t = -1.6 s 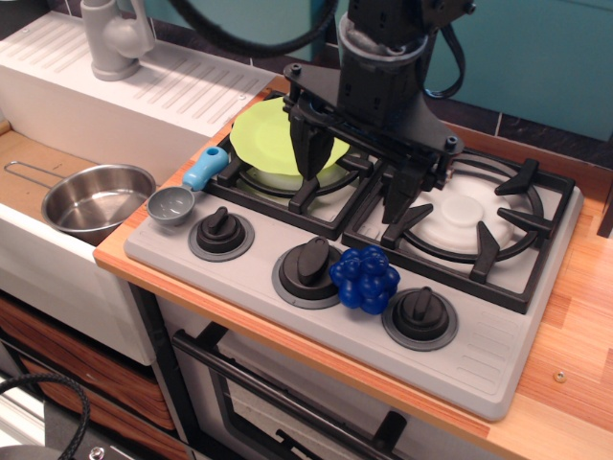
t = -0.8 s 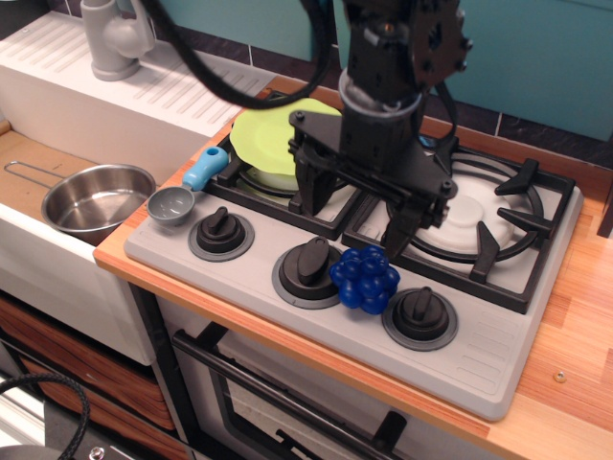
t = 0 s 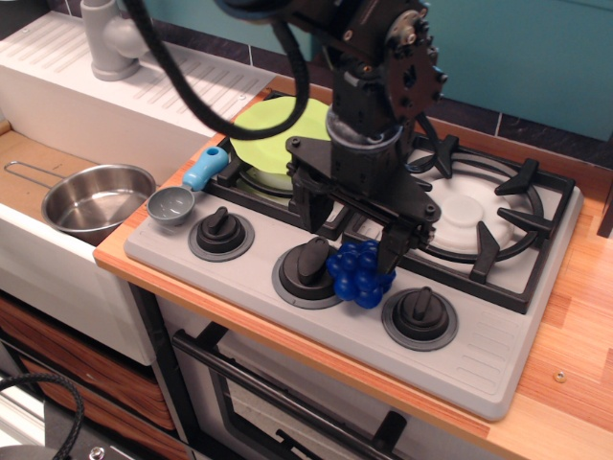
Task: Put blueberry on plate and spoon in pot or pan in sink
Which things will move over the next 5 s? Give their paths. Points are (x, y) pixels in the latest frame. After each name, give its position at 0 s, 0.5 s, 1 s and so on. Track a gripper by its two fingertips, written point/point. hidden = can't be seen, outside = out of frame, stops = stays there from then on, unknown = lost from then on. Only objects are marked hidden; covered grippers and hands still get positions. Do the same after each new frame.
blue toy blueberry cluster: (360, 273) (356, 270) (351, 266) (345, 262) (338, 222) (332, 158) (314, 117) (297, 88) (288, 109) (276, 137) (274, 143)
black robot gripper: (312, 232)/(385, 273) (314, 247)/(384, 282) (313, 255)/(381, 286) (309, 250)/(374, 283) (302, 210)/(367, 245) (302, 145)/(359, 179) (288, 105)/(339, 135) (274, 77)/(319, 103) (272, 80)/(319, 107) (269, 84)/(319, 113) (270, 87)/(321, 116)

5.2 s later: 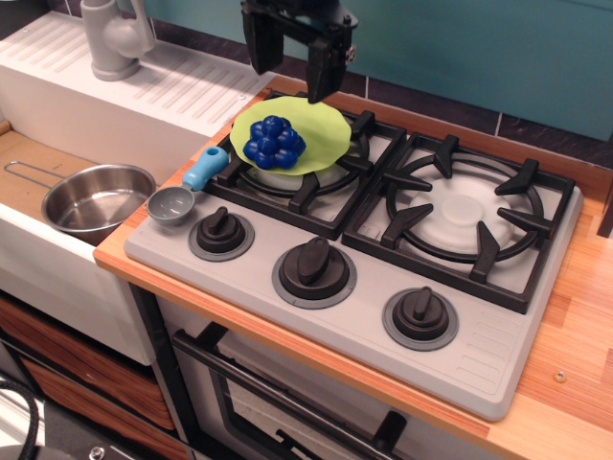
gray spoon with blue handle: (188, 187) (188, 187) (188, 187) (188, 187) (188, 187) (188, 187) (188, 187) (188, 187) (188, 187) (181, 185) (167, 189)
black robot gripper: (263, 73)/(316, 103) (266, 61)/(318, 92) (260, 68)/(313, 102) (230, 100)/(283, 138) (201, 116)/(252, 156) (185, 114)/(234, 154) (169, 115)/(216, 156) (162, 161)/(209, 205) (161, 173)/(205, 214) (162, 175)/(193, 207) (154, 179)/(180, 208)

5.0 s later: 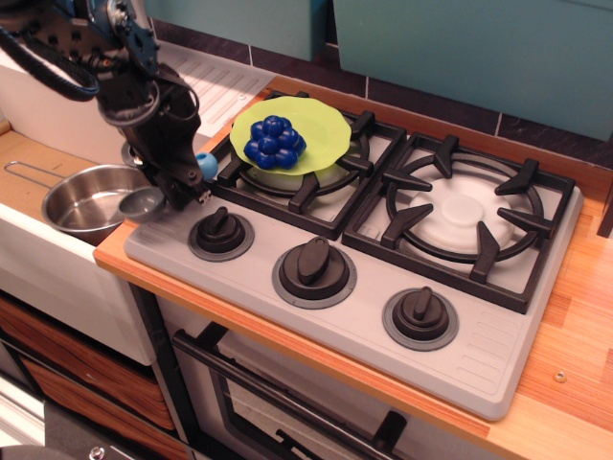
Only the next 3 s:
gray spoon with blue handle: (167, 189) (132, 171) (119, 174) (114, 165) (110, 173) (115, 186) (115, 186)
black robot gripper: (154, 179)/(180, 208) (119, 165)/(145, 193) (108, 170)/(134, 196) (103, 162)/(125, 187) (98, 171)/(119, 195) (89, 174)/(114, 198) (82, 139)/(117, 176)

